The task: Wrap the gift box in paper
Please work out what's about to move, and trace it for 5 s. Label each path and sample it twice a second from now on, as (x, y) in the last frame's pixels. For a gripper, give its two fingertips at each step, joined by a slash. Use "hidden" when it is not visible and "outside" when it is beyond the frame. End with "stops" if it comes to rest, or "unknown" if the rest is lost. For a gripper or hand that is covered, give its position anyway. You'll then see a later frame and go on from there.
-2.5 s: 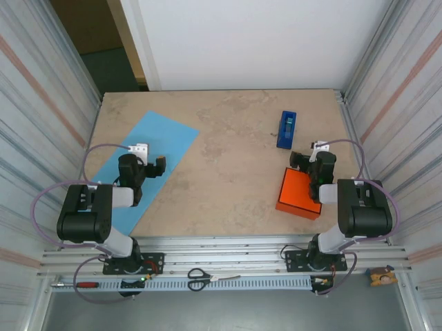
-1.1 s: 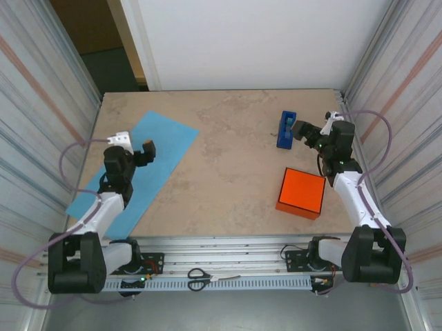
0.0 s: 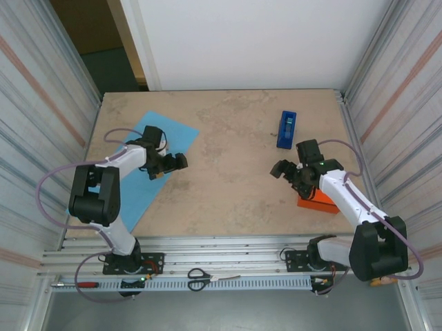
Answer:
blue wrapping paper: (135, 172) (149, 175) (163, 177) (164, 179) (178, 185) (192, 192) (199, 192) (202, 187) (203, 186) stops
robot's left gripper: (164, 174)/(184, 167) (180, 180)/(199, 180) (180, 156)/(200, 152) (191, 160)/(209, 156) (224, 185)/(239, 193) (194, 172)/(212, 173) (175, 187)/(192, 182) (183, 176)/(199, 169) (186, 171)/(203, 164) (248, 157)/(268, 158) (280, 171)/(299, 170)
robot's right gripper: (275, 175)/(294, 188) (276, 168)/(296, 180) (257, 167)/(277, 174) (253, 166)/(274, 173) (279, 156)/(298, 168) (248, 173)/(263, 181) (237, 181)/(251, 187) (247, 174)/(260, 182) (252, 166)/(265, 174) (337, 149)/(353, 168) (334, 172)/(343, 194)

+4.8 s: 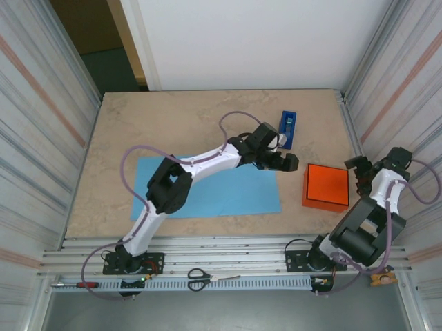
orange gift box: (325, 188) (317, 185) (312, 182) (303, 176) (279, 171) (249, 172) (223, 175) (208, 178) stops
robot's left gripper: (275, 166)/(295, 167) (284, 173)/(302, 171) (292, 177)/(306, 174) (289, 170)/(300, 168) (261, 164)/(273, 162) (225, 174)/(236, 171) (193, 178)/(203, 174) (188, 181)/(198, 176) (186, 181)/(199, 176) (183, 187)/(198, 182) (187, 184)/(198, 180)
robot's right gripper: (347, 167)/(358, 189) (320, 172)/(330, 193) (321, 172)/(329, 192) (316, 168)/(324, 185) (288, 162)/(298, 178) (249, 162)/(263, 174) (217, 162)/(231, 172) (212, 165)/(226, 174) (211, 171)/(226, 181) (216, 174)/(231, 184) (213, 174)/(225, 182)

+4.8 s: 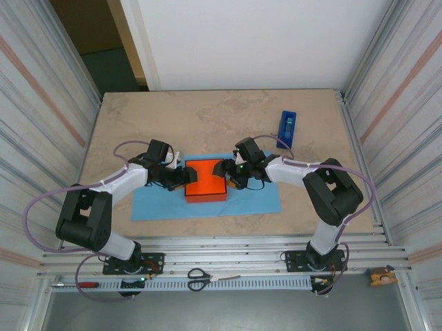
robot's left gripper: (187, 184)/(198, 180) (187, 183)/(198, 178) (188, 181)/(198, 177) (188, 181)/(198, 177) (187, 184)/(197, 180) (187, 185)/(197, 181) (188, 185)/(198, 180) (188, 185)/(198, 180) (187, 184)/(198, 180) (181, 177)/(197, 171) (176, 182)/(193, 177)
robot's right gripper: (213, 174)/(225, 182) (213, 173)/(225, 181) (214, 170)/(225, 178) (214, 169)/(226, 177) (214, 176)/(226, 183) (215, 176)/(226, 184) (215, 175)/(226, 183) (215, 175)/(225, 182) (215, 175)/(226, 182) (254, 161)/(266, 171) (271, 186)/(282, 196)

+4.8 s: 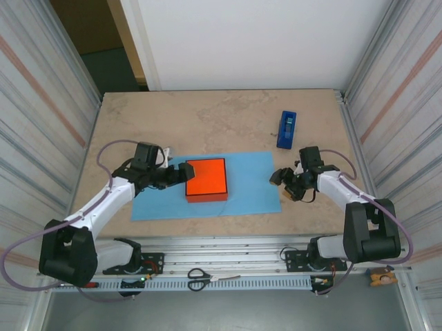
blue wrapping paper: (206, 185) (206, 185) (206, 185) (206, 185) (206, 185) (206, 185) (206, 185) (204, 185) (204, 185) (195, 185) (189, 183)
robot's left gripper: (178, 179)/(194, 174) (176, 183)/(193, 177) (176, 183)/(193, 178) (176, 183)/(193, 178) (176, 183)/(193, 178) (175, 185)/(192, 179) (175, 185)/(191, 179) (175, 185)/(191, 179) (175, 185)/(191, 179) (180, 178)/(192, 173) (191, 167)/(202, 158)
robot's right gripper: (271, 182)/(282, 192) (264, 192)/(276, 200) (266, 188)/(280, 195) (264, 191)/(277, 198) (248, 179)/(261, 187) (264, 185)/(279, 193) (266, 201)/(278, 208) (257, 181)/(267, 189) (261, 179)/(266, 182) (251, 177)/(251, 177) (221, 183)/(221, 183)

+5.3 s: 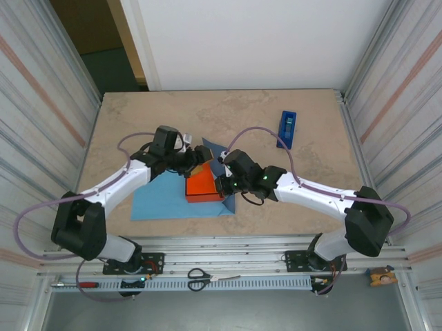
robot's left gripper: (203, 167)/(213, 159) (211, 163)/(214, 161) (211, 162)/(212, 162) (207, 163)/(208, 163) (205, 165)/(206, 165) (185, 172)/(200, 165) (185, 181)/(200, 174) (191, 181)/(203, 175) (196, 182)/(206, 178) (194, 183)/(205, 179) (190, 184)/(203, 179)
robot's right gripper: (216, 184)/(217, 184) (216, 184)/(217, 184) (214, 179)/(225, 178) (229, 168)/(245, 175) (217, 174)/(234, 182) (217, 178)/(234, 185) (215, 178)/(233, 186) (216, 175)/(233, 186) (219, 175)/(237, 186) (227, 174)/(244, 182) (222, 178)/(239, 185)

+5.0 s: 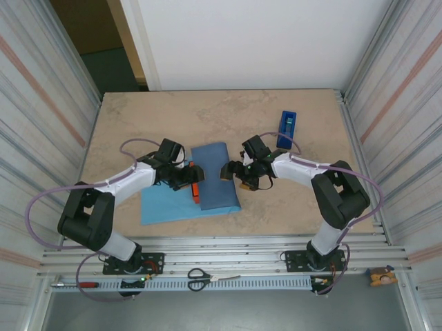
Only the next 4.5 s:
blue wrapping paper: (191, 184) (191, 184) (190, 184) (190, 184) (192, 182) (197, 179) stops
orange gift box: (211, 179) (211, 179) (211, 179) (211, 179) (213, 178) (219, 175) stops
robot's left gripper: (190, 184)/(203, 179) (191, 183)/(203, 178) (192, 182)/(201, 178) (192, 182)/(201, 178) (194, 181)/(201, 178) (202, 176)/(210, 173) (203, 176)/(210, 173) (202, 176)/(211, 173) (178, 168)/(192, 161) (197, 173)/(211, 168)
robot's right gripper: (222, 178)/(239, 185) (221, 178)/(238, 186) (220, 178)/(238, 186) (225, 162)/(242, 170) (218, 159)/(234, 165) (235, 157)/(251, 166) (226, 160)/(242, 168) stops

